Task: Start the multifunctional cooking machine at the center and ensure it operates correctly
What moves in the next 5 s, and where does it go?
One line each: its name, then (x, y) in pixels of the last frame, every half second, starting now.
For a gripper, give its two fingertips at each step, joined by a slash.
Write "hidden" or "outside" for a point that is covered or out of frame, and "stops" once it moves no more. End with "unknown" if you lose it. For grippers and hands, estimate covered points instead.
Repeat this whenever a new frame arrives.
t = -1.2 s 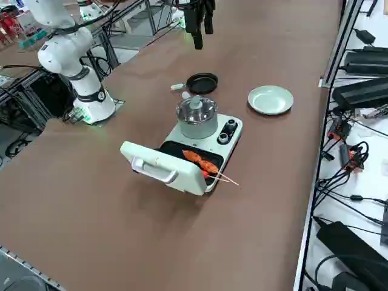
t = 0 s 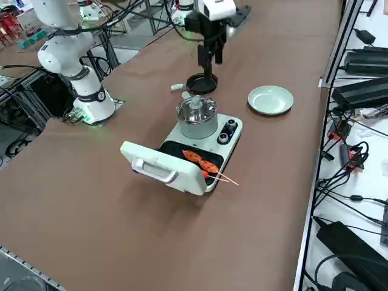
gripper: (209, 81)/(220, 67) (221, 104)/(233, 92) (228, 114)/(241, 104) (225, 121)/(239, 112) (224, 125)/(237, 118) (226, 126)/(236, 120) (226, 127)/(235, 121) (228, 126)/(235, 122) (228, 127)/(234, 122) (230, 127)/(233, 121) (231, 128)/(231, 121)

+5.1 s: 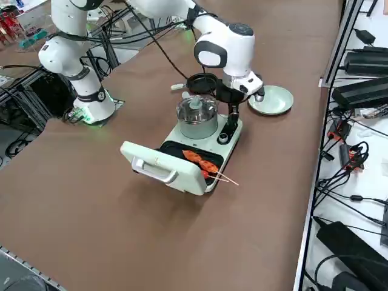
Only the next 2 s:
gripper: (232, 128)/(231, 121) (232, 128)/(229, 120) (243, 117)/(237, 103) (240, 95)/(242, 80) (224, 68)/(233, 53)

